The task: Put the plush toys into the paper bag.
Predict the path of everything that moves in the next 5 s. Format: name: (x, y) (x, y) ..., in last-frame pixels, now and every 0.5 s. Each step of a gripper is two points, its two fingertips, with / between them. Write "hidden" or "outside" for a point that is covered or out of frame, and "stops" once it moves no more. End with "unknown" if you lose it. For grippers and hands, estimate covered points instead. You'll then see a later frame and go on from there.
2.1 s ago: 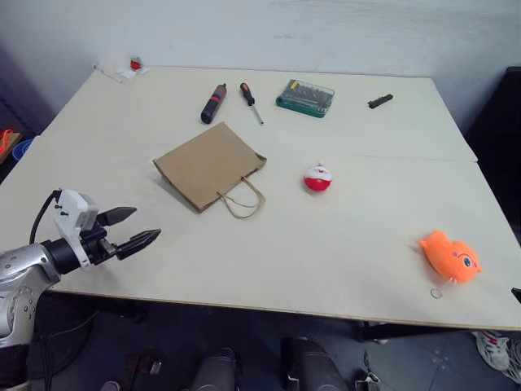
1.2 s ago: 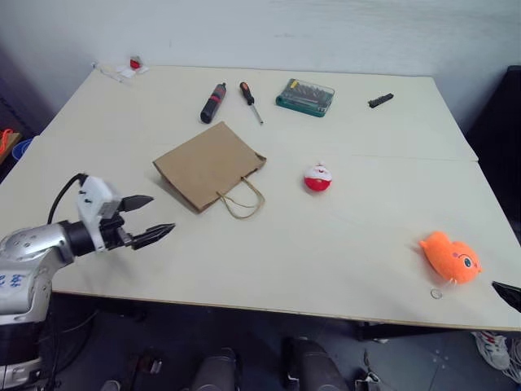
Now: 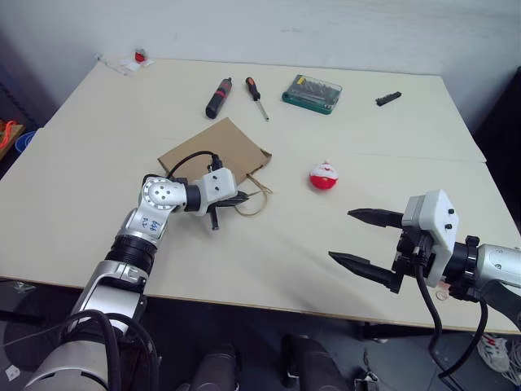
brown paper bag: (215, 162) (239, 196) (239, 198) (237, 197) (234, 189) (233, 180) (243, 183) (244, 186) (247, 182) (242, 193) (234, 205)
orange fish plush toy: (457, 260) (454, 257) (451, 254) (449, 252) (447, 250) (446, 250) (449, 253) (447, 253) (310, 200) (275, 200) (255, 207)
red and white Santa plush toy: (323, 176) (321, 175) (318, 173) stops
left gripper: (247, 194)/(249, 197) (269, 183)/(269, 185) (261, 175)/(262, 177) (245, 156)/(246, 158) (221, 116)/(222, 118) (230, 129)/(231, 131) (237, 139)/(238, 142) (239, 138)/(240, 140) (245, 137)/(246, 139) (254, 146)/(255, 149) (261, 154)/(262, 157)
right gripper: (347, 213)/(328, 253) (328, 210)/(313, 235) (274, 213)/(273, 216) (255, 218)/(254, 220) (258, 218)/(257, 221) (330, 218)/(325, 222) (457, 248)/(444, 257) (452, 257)/(448, 261) (324, 197)/(316, 204) (284, 197)/(278, 203) (261, 201)/(255, 208)

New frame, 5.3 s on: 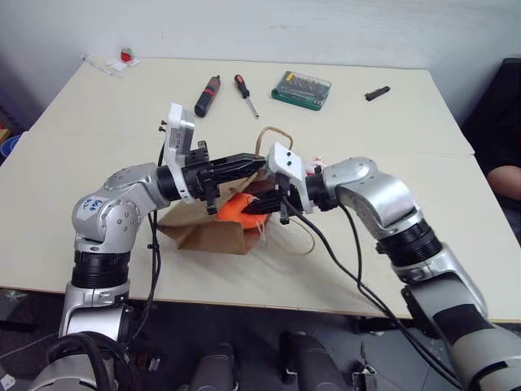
brown paper bag: (229, 212) (225, 204) (227, 197) (220, 195) (218, 193) (218, 192) (221, 192) (225, 190) (231, 188) (231, 188) (239, 187)
orange fish plush toy: (243, 211) (242, 208) (238, 203) (230, 201) (228, 200) (230, 199) (239, 203) (241, 197) (244, 194) (244, 192) (253, 191)
red and white Santa plush toy: (314, 172) (309, 172) (311, 171) (309, 172) (312, 171) (284, 182) (230, 192) (228, 190) (229, 191) (229, 191) (238, 193)
left gripper: (265, 159)/(265, 161) (248, 157)/(249, 160) (224, 146)/(225, 149) (211, 135)/(212, 137) (209, 130)/(210, 133) (213, 131)/(214, 134) (239, 130)/(239, 133) (234, 128)/(235, 130) (233, 125)/(234, 128) (238, 127)/(239, 130) (239, 123)/(239, 125)
right gripper: (247, 204)/(242, 211) (245, 203)/(241, 208) (281, 185)/(261, 195) (313, 164)/(297, 171) (315, 162)/(306, 171) (282, 183)/(274, 191) (225, 191)/(218, 200) (228, 176)/(216, 193) (306, 196)/(286, 207) (301, 214)/(295, 217) (300, 213)/(299, 215)

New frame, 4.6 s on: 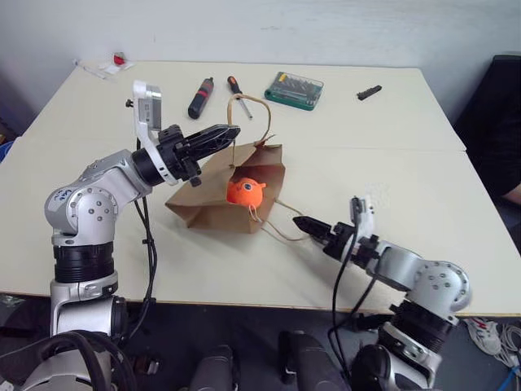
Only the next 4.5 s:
brown paper bag: (231, 188) (250, 181) (292, 163) (285, 174) (286, 174) (286, 172) (286, 168) (296, 181) (313, 203) (321, 218)
orange fish plush toy: (243, 192) (262, 185) (295, 162) (290, 172) (291, 172) (290, 170) (289, 166) (300, 180) (315, 203) (323, 219)
red and white Santa plush toy: (229, 191) (246, 190) (279, 181) (274, 187) (274, 186) (274, 184) (274, 181) (283, 194) (294, 214) (299, 227)
left gripper: (239, 128)/(240, 130) (241, 118)/(242, 120) (252, 100)/(253, 102) (252, 119)/(256, 125) (215, 139)/(232, 161) (239, 164)/(258, 192) (254, 170)/(275, 190) (271, 181)/(278, 188) (268, 192)/(268, 204) (246, 191)/(243, 220)
right gripper: (295, 218)/(292, 219) (312, 194)/(311, 196) (352, 125)/(350, 127) (321, 154)/(315, 160) (338, 172)/(319, 190) (288, 199)/(284, 203) (278, 200)/(276, 202) (313, 213)/(312, 215) (375, 230)/(368, 246) (424, 230)/(407, 270)

